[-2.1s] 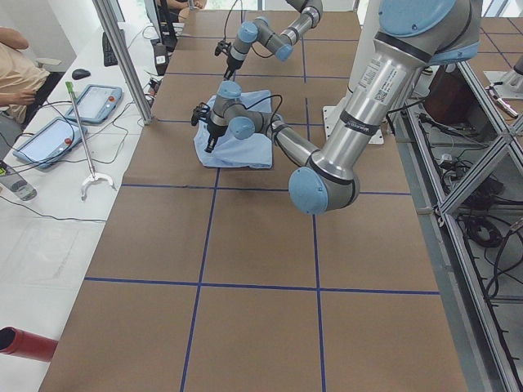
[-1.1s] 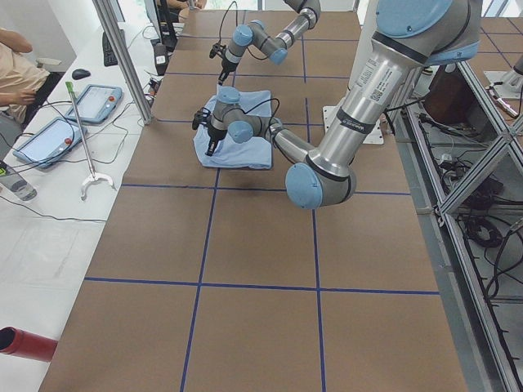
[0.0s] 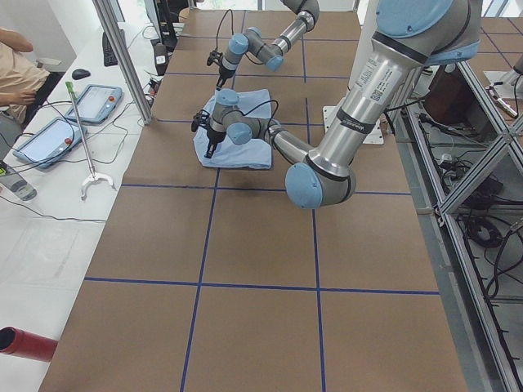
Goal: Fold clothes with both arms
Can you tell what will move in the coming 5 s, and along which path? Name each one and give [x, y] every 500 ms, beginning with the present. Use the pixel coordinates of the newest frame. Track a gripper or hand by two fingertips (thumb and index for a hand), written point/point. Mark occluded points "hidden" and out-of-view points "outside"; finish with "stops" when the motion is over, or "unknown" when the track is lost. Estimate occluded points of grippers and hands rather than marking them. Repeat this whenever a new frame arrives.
light blue shirt: [235, 131] [235, 131] [235, 131] [235, 131] [235, 131] [235, 131] [235, 131] [232, 134] [228, 139] [218, 146] [209, 151]
robot's left gripper: [209, 158]/[210, 157] [208, 157]/[211, 149] [226, 156]/[233, 141] [256, 165]/[259, 149] [265, 171]/[266, 159] [269, 169]/[270, 160] [272, 163]/[272, 163] [267, 165]/[267, 165] [239, 181]/[239, 181] [195, 185]/[195, 185] [160, 185]/[160, 185]
robot's right gripper: [219, 91]/[219, 90] [217, 93]/[220, 84] [221, 85]/[225, 74] stops

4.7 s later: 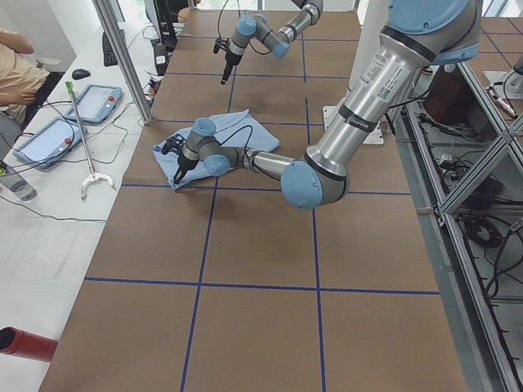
light blue shirt: [214, 148] [206, 153] [199, 157] [196, 160] [195, 161] [195, 161] [195, 161] [195, 161] [196, 161] [213, 148] [232, 137]
hand on the right: outside outside [4, 31]/[1, 24] [38, 52]/[41, 49] [62, 68]/[69, 69] [60, 70]/[67, 72] stops
robot's left gripper: [179, 184]/[179, 183] [154, 187]/[154, 187] [154, 188]/[159, 183] [175, 174]/[185, 158] [191, 167]/[199, 150] [192, 168]/[200, 151] stops
robot's right gripper: [223, 85]/[226, 75] [224, 85]/[227, 75] [227, 90]/[231, 80] [223, 102]/[232, 96] [224, 120]/[233, 114] [227, 124]/[234, 118] [231, 126]/[236, 121] [232, 127]/[236, 122] [234, 125]/[234, 124] [239, 115]/[239, 115] [266, 100]/[266, 100]

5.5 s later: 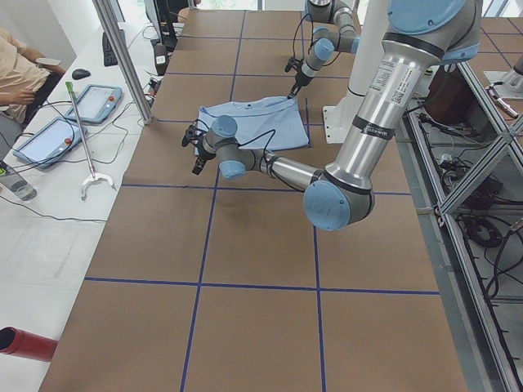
robot's right gripper: [289, 99]/[289, 99] [293, 102]/[295, 98] [295, 106]/[294, 94] [301, 108]/[298, 100] [301, 107]/[299, 103] [301, 108]/[300, 104] [300, 106]/[300, 106] [296, 103]/[296, 103] [295, 97]/[295, 97] [306, 98]/[306, 98] [302, 101]/[303, 97]

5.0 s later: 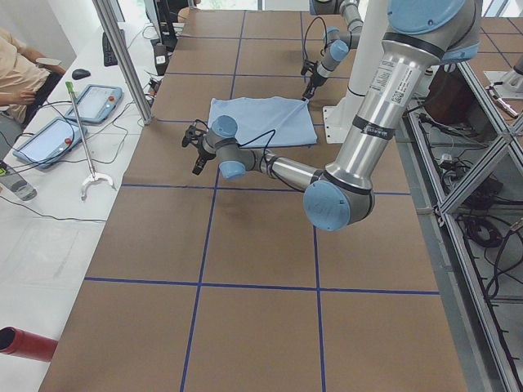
hand on the left: [34, 92]/[34, 99] [34, 92]/[35, 99] [34, 92]/[35, 99] [34, 92]/[35, 99] [34, 92]/[35, 99] [34, 92]/[35, 99] [34, 92]/[35, 99] [34, 92]/[35, 99] [32, 93]/[33, 99] [25, 94]/[27, 101] [22, 97]/[24, 104]
robot's left gripper: [195, 172]/[203, 155] [199, 164]/[207, 146] [241, 144]/[244, 125] [281, 132]/[278, 113] [298, 138]/[294, 123] [308, 143]/[303, 130] [313, 144]/[309, 131] [314, 144]/[310, 132] [314, 143]/[311, 134] [313, 139]/[312, 138] [312, 138]/[312, 138]
robot's right gripper: [303, 101]/[304, 98] [288, 97]/[290, 90] [277, 88]/[281, 84] [273, 85]/[278, 82] [272, 85]/[277, 82] [272, 86]/[277, 83] [271, 86]/[277, 83] [272, 86]/[277, 83] [272, 86]/[277, 83] [271, 88]/[277, 84] [276, 91]/[283, 88]

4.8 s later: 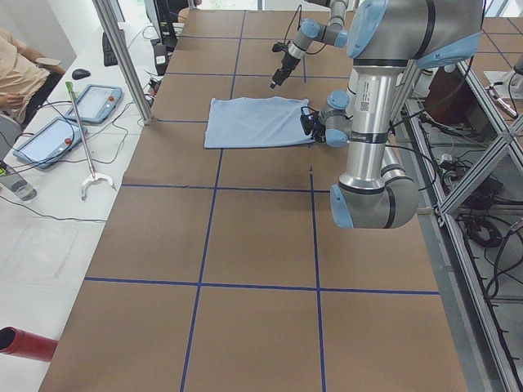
robot's left gripper: [312, 138]/[312, 138] [312, 137]/[312, 136] [312, 135]/[312, 134] [312, 135]/[311, 134] [311, 135]/[311, 134] [311, 135]/[311, 134] [310, 131]/[310, 130] [312, 109]/[312, 108] [304, 101]/[304, 101] [273, 110]/[273, 109] [251, 119]/[251, 119]
robot's right gripper: [272, 89]/[279, 86] [282, 95]/[291, 90] [291, 101]/[298, 96] [293, 103]/[299, 99] [294, 105]/[299, 102] [295, 105]/[297, 103] [295, 102]/[295, 102] [296, 88]/[296, 88] [293, 80]/[293, 80] [271, 84]/[272, 84] [252, 95]/[253, 94]

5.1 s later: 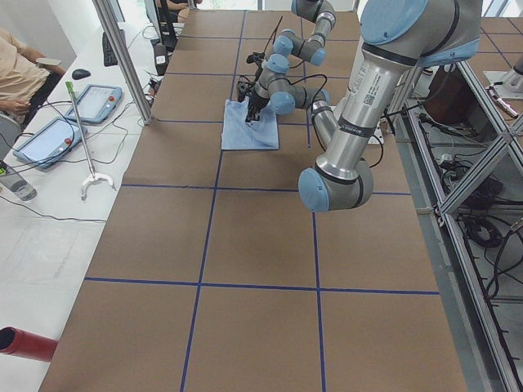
robot's left gripper: [248, 121]/[248, 121] [236, 132]/[236, 131] [234, 139]/[234, 138] [234, 141]/[235, 132] [234, 142]/[236, 127] stops
robot's right gripper: [250, 97]/[250, 96] [240, 103]/[240, 103] [237, 105]/[239, 104] [236, 105]/[242, 98] [253, 116]/[255, 105] [254, 119]/[254, 106] [243, 113]/[244, 101] [238, 112]/[239, 99] [226, 111]/[229, 98] [208, 107]/[211, 94] [212, 107]/[214, 95]

